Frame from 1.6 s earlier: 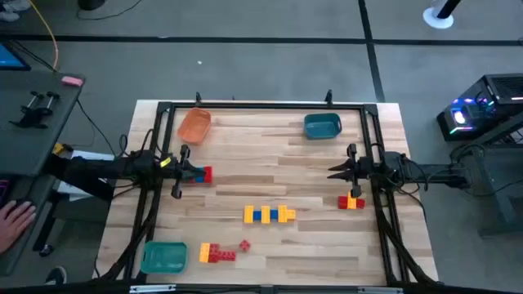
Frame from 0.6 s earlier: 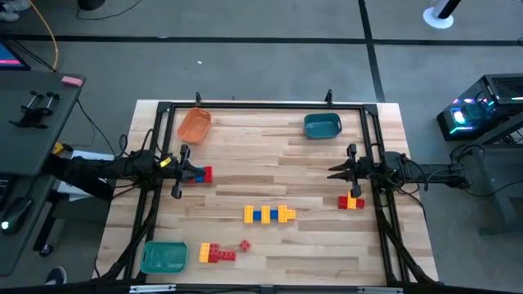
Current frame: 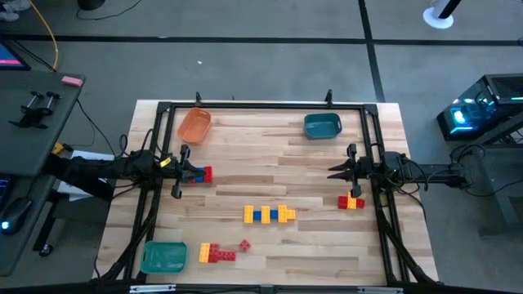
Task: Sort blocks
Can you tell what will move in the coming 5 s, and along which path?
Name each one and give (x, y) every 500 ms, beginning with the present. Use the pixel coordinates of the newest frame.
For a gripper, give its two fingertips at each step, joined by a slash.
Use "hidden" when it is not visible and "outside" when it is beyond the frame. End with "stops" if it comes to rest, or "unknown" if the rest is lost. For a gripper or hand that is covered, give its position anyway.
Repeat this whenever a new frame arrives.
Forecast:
robot's right gripper: (327, 170)/(327, 170) (327, 170)/(327, 170) (327, 170)/(327, 170) (327, 170)/(327, 170) (327, 170)/(327, 170) (327, 170)/(327, 170) (327, 170)/(327, 170) (327, 170)/(327, 170) (327, 170)/(327, 170) (327, 170)/(327, 170) (362, 136)/(362, 136)

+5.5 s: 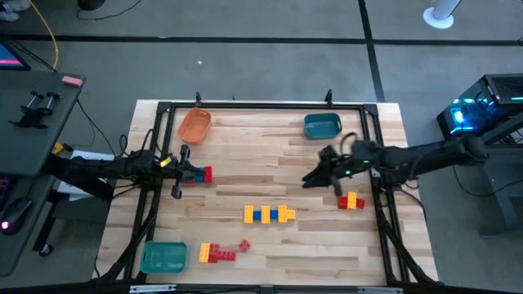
small yellow block: (291, 214) (291, 214) hidden hidden hidden hidden hidden (327, 123) stops
robot's right gripper: (300, 184)/(300, 183) (291, 214)/(290, 204) (291, 218)/(291, 208) (291, 212)/(291, 211) (315, 132)/(315, 132) (330, 114)/(331, 114) (318, 127)/(326, 124) (343, 177)/(349, 168) (348, 187)/(359, 188) (347, 193)/(358, 194) (351, 191)/(361, 195)

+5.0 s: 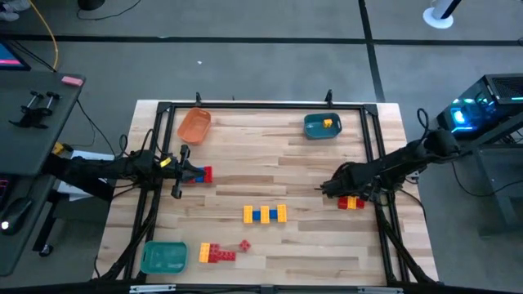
long yellow block: (352, 200) (351, 200) (340, 207) (343, 212) (344, 216) hidden hidden hidden hidden (321, 128) (321, 129)
red block: (342, 203) (341, 203) (331, 207) stops
robot's right gripper: (351, 191)/(361, 195) (343, 193)/(353, 196) (339, 198)/(349, 200) (340, 206)/(350, 207) (337, 214)/(347, 213) (341, 217)/(345, 217) (326, 181)/(326, 181) (322, 127)/(322, 127) (321, 122)/(323, 122) (308, 125)/(315, 125) (284, 203)/(291, 205)

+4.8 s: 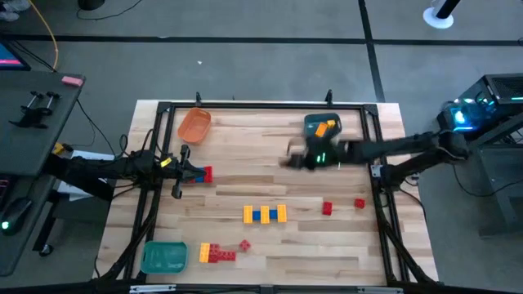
long yellow block: (282, 213) (282, 213) (282, 213) (283, 215) (287, 221) hidden hidden hidden (311, 127) stops
robot's right gripper: (286, 168)/(292, 168) (282, 210)/(290, 211) (277, 207)/(286, 207) (290, 209)/(298, 209) (292, 222)/(301, 224) (294, 218)/(296, 218) (312, 157)/(312, 157) (327, 120)/(327, 120) (319, 119)/(326, 117) (265, 153)/(272, 151) (246, 204)/(255, 199)

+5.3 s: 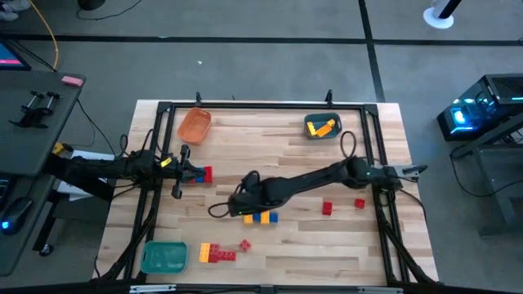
long yellow block: (248, 214) (248, 215) (248, 217) hidden hidden hidden hidden hidden (320, 125) stops
robot's right gripper: (243, 205)/(253, 202) (244, 208)/(254, 206) (245, 218)/(255, 215) (244, 215)/(253, 212) (249, 206)/(249, 205) (295, 152)/(295, 151) (329, 129)/(329, 129) (323, 125)/(326, 125) (301, 122)/(311, 121) (272, 200)/(282, 199) (265, 207)/(276, 205)

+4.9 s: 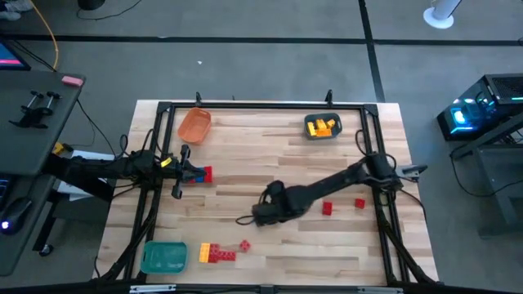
long yellow block: hidden (268, 214) (269, 210) (302, 162) (323, 137) (324, 125) stops
robot's right gripper: (268, 208)/(279, 206) (265, 211)/(275, 209) (266, 200)/(266, 200) (303, 154)/(304, 154) (324, 121)/(324, 121) (317, 116)/(322, 115) (288, 122)/(292, 120) (251, 218)/(253, 215) (225, 243)/(226, 234) (224, 257)/(223, 249) (229, 253)/(228, 245)

